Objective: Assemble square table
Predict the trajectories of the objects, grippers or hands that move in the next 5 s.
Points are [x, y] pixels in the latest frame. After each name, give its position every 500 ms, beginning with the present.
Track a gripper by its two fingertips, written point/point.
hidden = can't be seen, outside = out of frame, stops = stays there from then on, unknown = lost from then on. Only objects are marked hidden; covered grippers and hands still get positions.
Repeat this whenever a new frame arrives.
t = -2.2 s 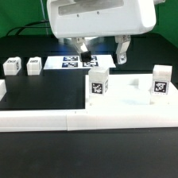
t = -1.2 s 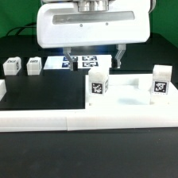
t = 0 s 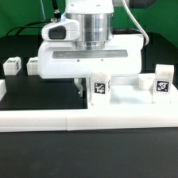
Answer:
white square tabletop: [130, 95] [129, 95] [120, 92] [111, 90] [105, 87] [101, 85] [97, 85] [104, 90] [118, 91] [105, 91] [101, 91]
gripper: [85, 97]/[92, 97] [86, 96]/[88, 96] [85, 96]/[88, 96] [71, 94]/[74, 93] [75, 95]/[78, 95] [74, 96]/[77, 95] [88, 101]/[89, 100] [106, 104]/[105, 102] [128, 105]/[126, 104] [124, 106]/[121, 105] [128, 104]/[124, 103]

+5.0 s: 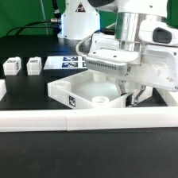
white square tabletop: [101, 91] [93, 90] [95, 91] [100, 92] [108, 93] [113, 93] [113, 95] [113, 96] [112, 96] [111, 96] [110, 96]
gripper: [128, 104]/[124, 103] [125, 103]/[122, 102] [141, 100]/[138, 99] [140, 100]/[137, 99] [145, 100]/[142, 99] [149, 100]/[146, 100] [150, 100]/[147, 99] [149, 101]/[134, 98] [150, 102]/[120, 96] [151, 96]/[121, 88] [125, 43]/[92, 29]

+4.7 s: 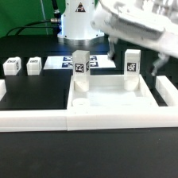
gripper: [148, 75]/[116, 65] [93, 38]/[63, 24] [45, 47]/[23, 33] [39, 52]/[27, 39] [26, 64]/[33, 54] [17, 61]/[34, 53] [9, 64]/[34, 60] [16, 59]/[42, 58] [21, 58]/[47, 56] [18, 62]/[43, 60] [20, 64]/[44, 64]

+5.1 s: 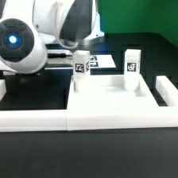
white table leg with tags: [34, 66] [37, 66] [37, 66] [35, 41] [34, 32] [43, 25] [65, 32] [103, 45] [120, 50] [142, 61] [145, 66]
gripper: [22, 65]/[46, 65] [30, 64]/[44, 64] [32, 64]/[42, 64] [29, 35]/[40, 34] [28, 34]/[41, 33] [37, 24]/[52, 24] [34, 27]/[50, 28] [109, 50]/[125, 50] [110, 51]/[126, 52] [133, 63]/[148, 61] [136, 69]/[150, 68]

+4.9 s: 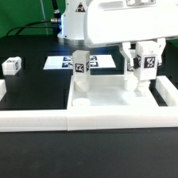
white square tabletop: [110, 96] [110, 96] [109, 95] [111, 95] [115, 96] [115, 96] [115, 96] [115, 96] [115, 96] [115, 96] [118, 96]
white table leg with tags: [146, 65] [144, 68] [144, 76] [146, 82] [150, 84] stops
gripper: [138, 68]/[153, 66] [134, 71]/[149, 69] [136, 80]/[150, 78] [137, 87]/[152, 85] [141, 87]/[155, 85] [132, 88]/[164, 84] [132, 88]/[164, 84] [130, 82]/[162, 78] [132, 83]/[165, 77] [139, 82]/[159, 79] [142, 81]/[159, 82]

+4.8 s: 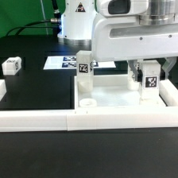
white square tabletop: [115, 96] [121, 95] [126, 95] [128, 95] stops
white table leg with tags: [150, 84] [154, 84] [159, 84] [163, 84] [163, 84] [162, 84] [160, 84] [160, 85] [161, 85] [163, 85] [164, 85]
gripper: [141, 81]/[158, 80] [145, 81]/[161, 83] [151, 80]/[164, 84] [158, 79]/[163, 84] [159, 76]/outside [146, 80]/outside [143, 84]/[174, 81] [151, 83]/[168, 82] [157, 82]/[168, 85] [158, 81]/[168, 86] [148, 82]/outside

